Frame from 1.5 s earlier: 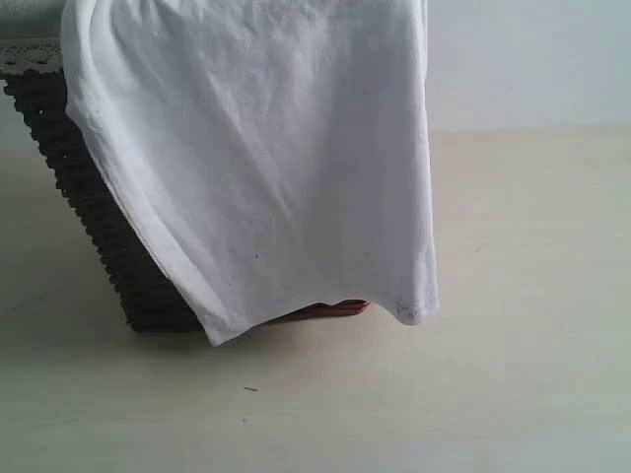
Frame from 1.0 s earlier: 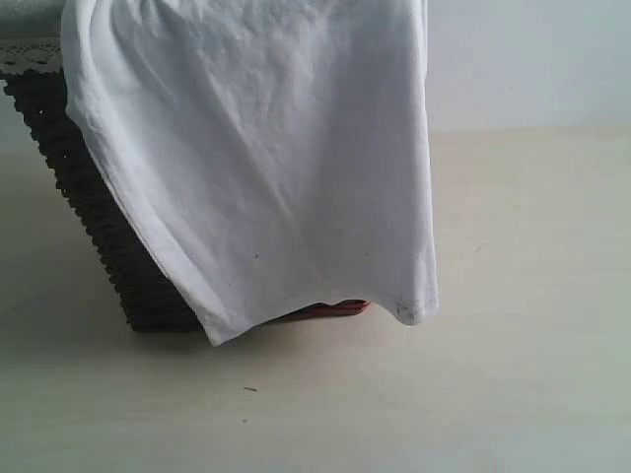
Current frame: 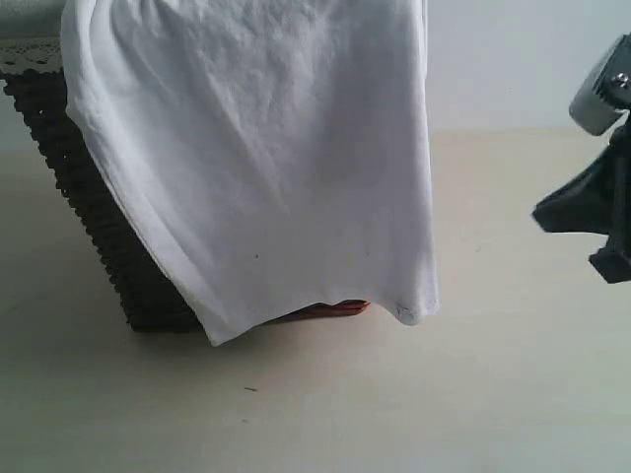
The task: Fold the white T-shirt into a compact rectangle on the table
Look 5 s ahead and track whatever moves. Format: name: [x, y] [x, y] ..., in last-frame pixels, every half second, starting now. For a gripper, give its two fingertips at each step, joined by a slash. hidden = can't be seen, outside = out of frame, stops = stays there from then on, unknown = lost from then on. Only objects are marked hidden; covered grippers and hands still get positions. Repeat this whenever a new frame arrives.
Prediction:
white T-shirt with red lettering: [268, 146] [271, 145] [274, 144] hidden hidden hidden [443, 144] [455, 203] [493, 212] [419, 234] [356, 268]
robot's right gripper: [559, 206]/[559, 206] [446, 133]/[463, 94] [396, 117]/[406, 109] outside outside outside outside outside outside outside outside

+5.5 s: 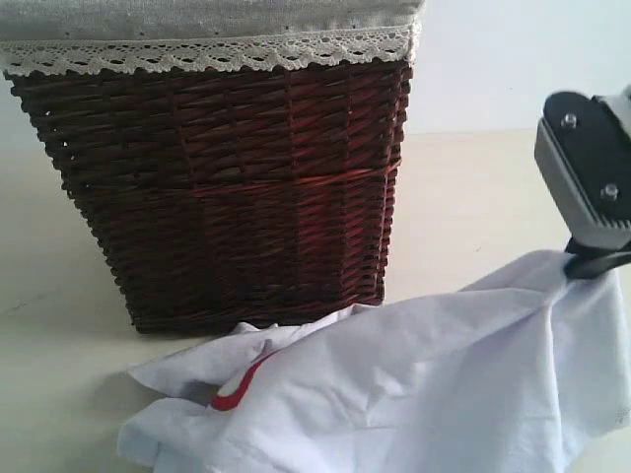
white T-shirt with red lettering: [419, 384] [414, 386] [414, 386] [414, 386] [414, 386] [414, 387] [411, 389] [409, 392] [408, 399] stops
dark red wicker basket: [227, 154] [227, 154] [227, 154] [214, 148] [211, 138] [236, 128] stops
robot's right gripper: [569, 267]/[568, 264] [575, 315]/[558, 253] [397, 235]/[403, 190] [293, 234]/[294, 234] [276, 180]/[276, 179] [270, 127]/[270, 126] outside/[458, 439] [501, 471]/[499, 469] outside outside [460, 338]/[461, 289]

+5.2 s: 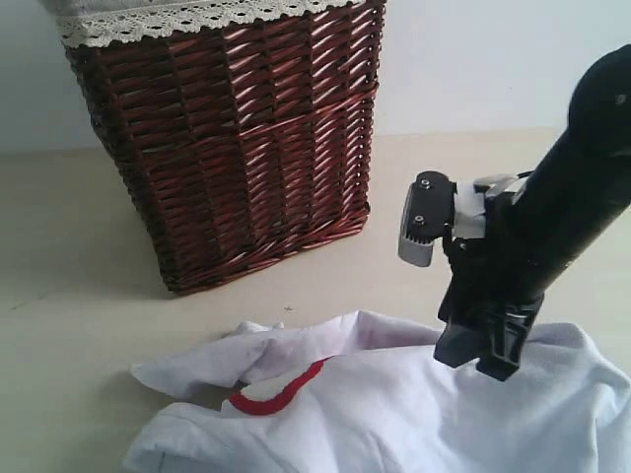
white T-shirt with red lettering: [406, 402] [406, 402] [407, 384] [409, 364] [406, 359] [401, 359] [401, 367] [402, 365] [402, 365] [402, 365] [409, 364]
robot's right gripper: [441, 360]/[444, 319] [414, 321]/[421, 294] [408, 232]/[409, 231] [405, 285]/[412, 245] [338, 338]/[328, 270] [300, 335]/[300, 331] outside outside/[358, 440] [590, 414]/[588, 357] [559, 413]/[569, 367] [564, 403]/[568, 387]

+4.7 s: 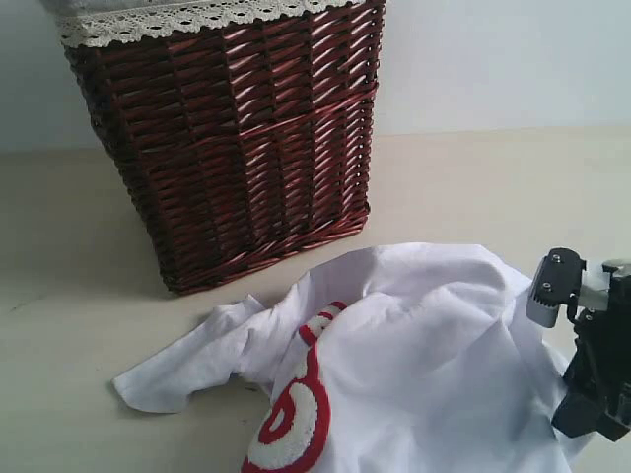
white T-shirt with red lettering: [402, 365] [414, 363] [430, 340] [428, 342] [423, 342] [413, 340] [412, 343] [414, 347] [414, 344] [402, 350] [392, 355]
robot's right gripper: [556, 430]/[566, 386] [577, 361]/[578, 357] [582, 238]/[592, 214] [629, 369]/[616, 308] [589, 417]/[574, 364] [548, 324]/[548, 322] [464, 354]/[463, 322] [588, 467]/[571, 406] [573, 431]/[572, 427] [618, 457]/[617, 455] [513, 331]/[513, 329]

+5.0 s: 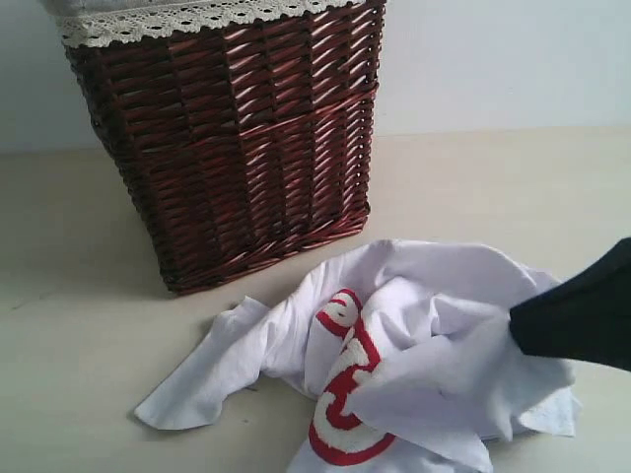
white T-shirt with red lettering: [392, 355] [409, 365] [412, 367] [412, 367] [400, 373] [392, 379] [392, 380] [392, 380] [405, 376] [437, 365] [457, 366]
robot's right gripper: [513, 331]/[513, 329] outside/[546, 470] [569, 466]/[570, 393] [555, 348]/[583, 326] [502, 340]/[502, 339] outside/[485, 441] [551, 366]/[554, 302] [576, 465]/[567, 417] [537, 403]/[537, 402] [599, 273]/[599, 272] outside

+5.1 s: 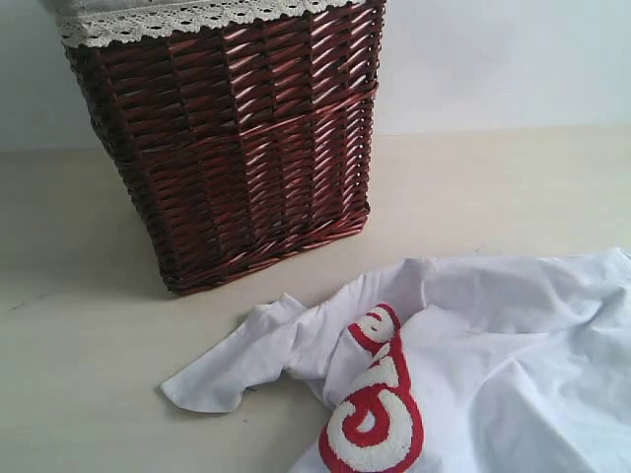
white T-shirt with red lettering: [458, 369] [460, 369] [461, 370] [462, 371] [462, 374] [463, 376] [465, 377] [474, 371] [470, 375] [463, 383] [463, 383]
robot's right gripper: outside [519, 316]/[519, 314] [610, 456]/[609, 456] outside [597, 366]/[597, 366] [619, 419]/[619, 419] [613, 311]/[616, 284] [625, 307]/[626, 304] [627, 318]/[628, 316] outside outside

